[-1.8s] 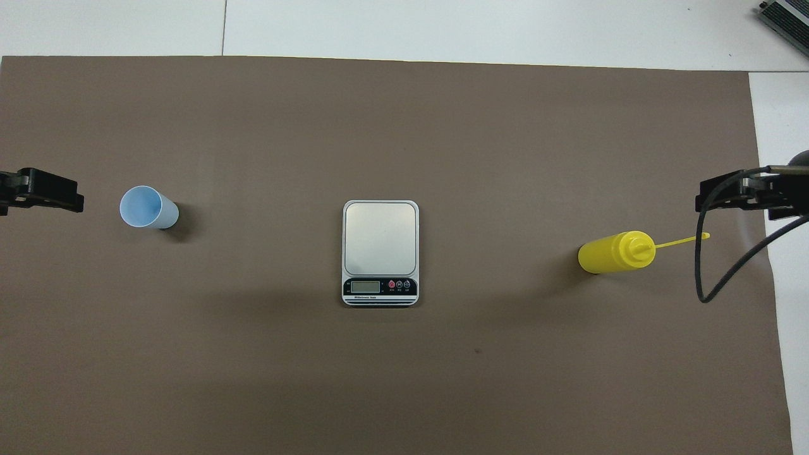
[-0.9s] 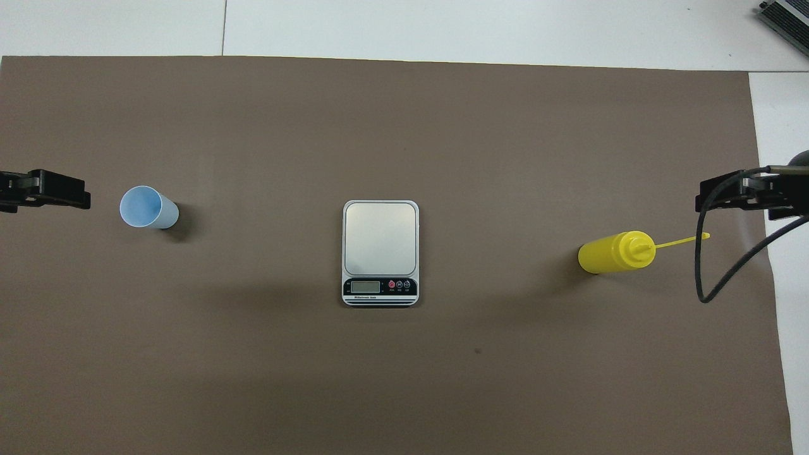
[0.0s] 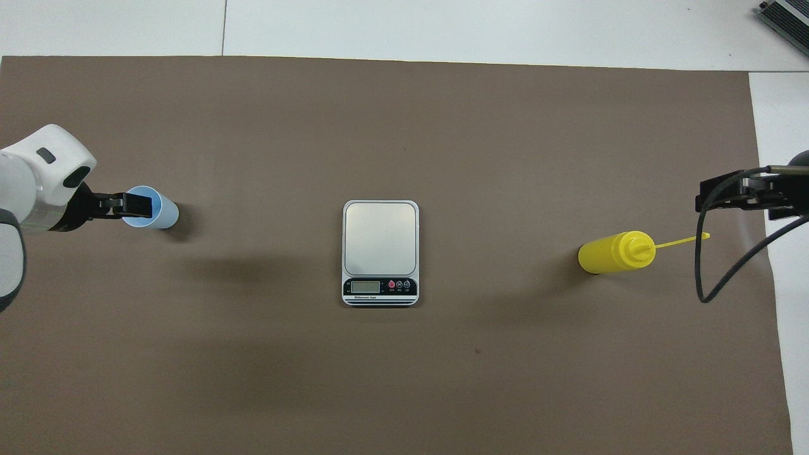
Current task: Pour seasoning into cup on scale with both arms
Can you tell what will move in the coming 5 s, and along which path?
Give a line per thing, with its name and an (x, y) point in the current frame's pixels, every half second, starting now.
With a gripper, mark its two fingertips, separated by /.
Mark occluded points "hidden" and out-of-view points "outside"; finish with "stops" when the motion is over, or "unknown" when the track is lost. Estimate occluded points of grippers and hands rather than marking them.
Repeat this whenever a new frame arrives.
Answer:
light blue cup: (149, 209) (149, 209) (149, 209) (149, 209) (149, 209) (149, 209) (150, 209) (154, 207) (169, 207) (250, 220) hidden
robot's left gripper: (161, 210)/(107, 211) (177, 202)/(126, 203) (184, 203)/(135, 204) (191, 204)/(144, 204) (192, 205)/(149, 205) (179, 205)/(159, 205) (168, 205)/(158, 205) (166, 204)/(164, 204) (210, 195)/(209, 195) (295, 222)/(293, 222) (359, 243)/(357, 244)
robot's right gripper: (771, 211)/(701, 204) (771, 211)/(701, 204) (792, 212)/(722, 202) outside/(745, 203) (806, 215)/(737, 203) (759, 212)/(690, 203) (760, 213)/(690, 204) (765, 213)/(695, 204) stops

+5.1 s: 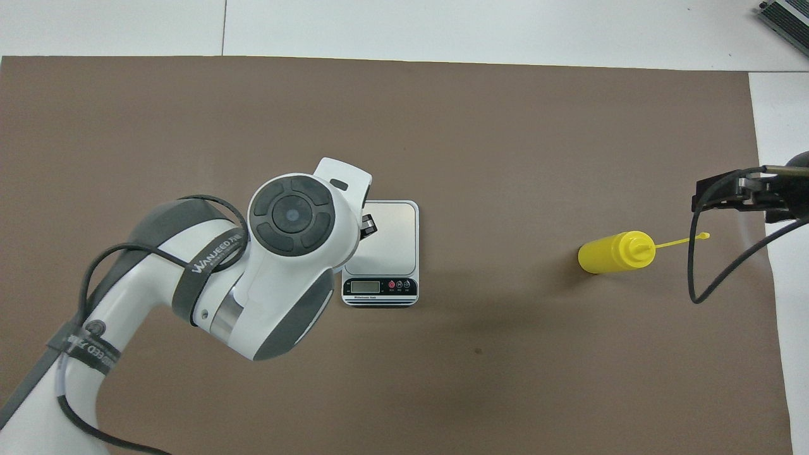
robot's left gripper: (365, 240)/(363, 241) (377, 231)/(376, 232) (394, 234)/(392, 234) (392, 230)/(391, 231) (392, 219)/(391, 219) (395, 216)/(386, 219) (391, 216)/(380, 220) (393, 211)/(382, 215) (382, 207)/(370, 212) (305, 203)/(290, 205) (135, 200)/(119, 198)
robot's right gripper: (769, 214)/(698, 204) (769, 214)/(698, 204) (766, 214)/(697, 205) (760, 221)/(692, 217) (756, 223)/(688, 220) (754, 225)/(686, 222) (749, 223)/(683, 226) (741, 233)/(686, 248) (719, 254)/(674, 279) (700, 256)/(665, 288) (670, 257)/(644, 293)

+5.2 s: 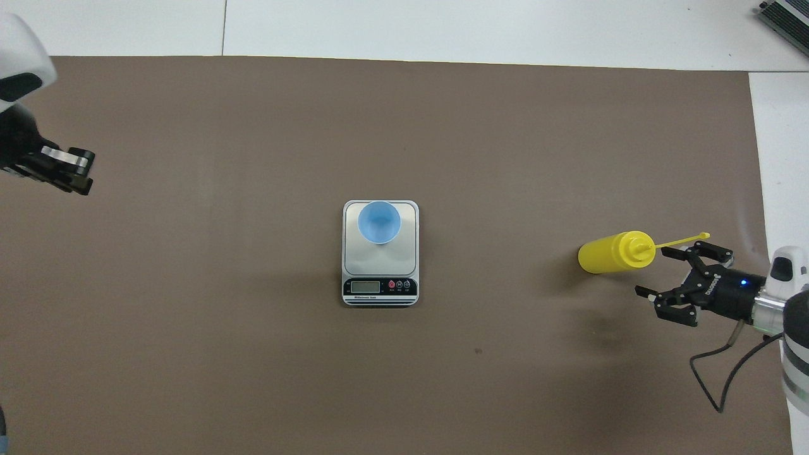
yellow squeeze bottle: (617, 252) (617, 252) (616, 252) (611, 247) (602, 237) (571, 218) (532, 214) (498, 214) (488, 215) (488, 211) (486, 199)
robot's left gripper: (83, 186)/(67, 183) (91, 189)/(76, 187) (137, 210)/(110, 209) (143, 212)/(114, 213) (120, 205)/(56, 211) (105, 205)/(35, 209) (110, 206)/(39, 208) (109, 206)/(37, 209) (101, 205)/(29, 209) stops
robot's right gripper: (662, 252)/(638, 289) (641, 242)/(617, 276) (616, 231)/(590, 264) (610, 232)/(590, 256) (600, 225)/(585, 242) (560, 207)/(546, 224) (526, 201)/(510, 220) (509, 208)/(495, 229) (488, 204)/(479, 228) (477, 197)/(475, 221) (475, 185)/(476, 208)

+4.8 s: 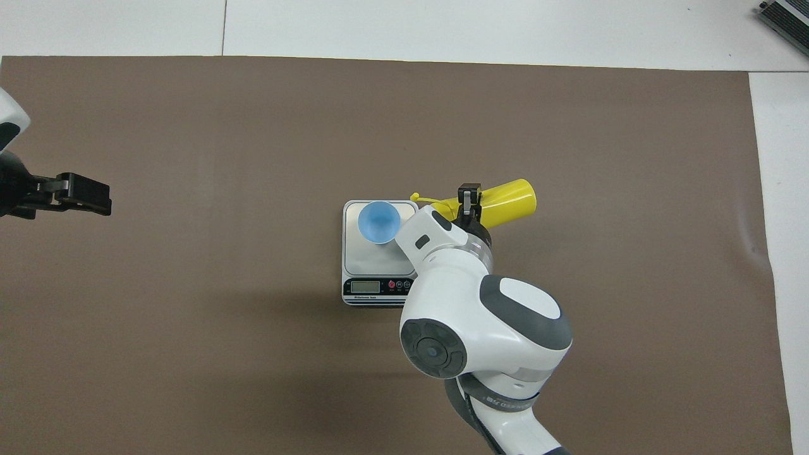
yellow squeeze bottle: (484, 206) (478, 195) (464, 198) (461, 198) (458, 197) (463, 207) (483, 222) (492, 219) (509, 213) (558, 211) (587, 225)
robot's right gripper: (474, 192)/(475, 215) (474, 178)/(476, 200) (455, 180)/(458, 200) (454, 182)/(457, 202) (452, 180)/(454, 200) (454, 189)/(450, 211) (477, 206)/(466, 228) (510, 203)/(496, 225) (533, 199)/(519, 221) (568, 195)/(556, 217) (579, 212)/(568, 233)

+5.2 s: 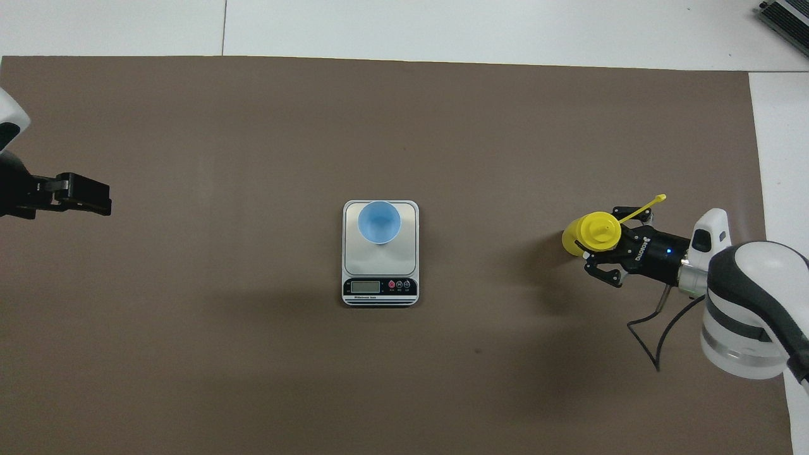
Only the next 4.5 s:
robot's right gripper: (582, 220)/(571, 241) (600, 217)/(583, 252) (632, 218)/(610, 260) (681, 236)/(666, 281) (741, 211)/(730, 262) (753, 191)/(725, 239) (761, 187)/(709, 221) (753, 193)/(687, 199) (752, 210)/(684, 200) (737, 216)/(670, 207)

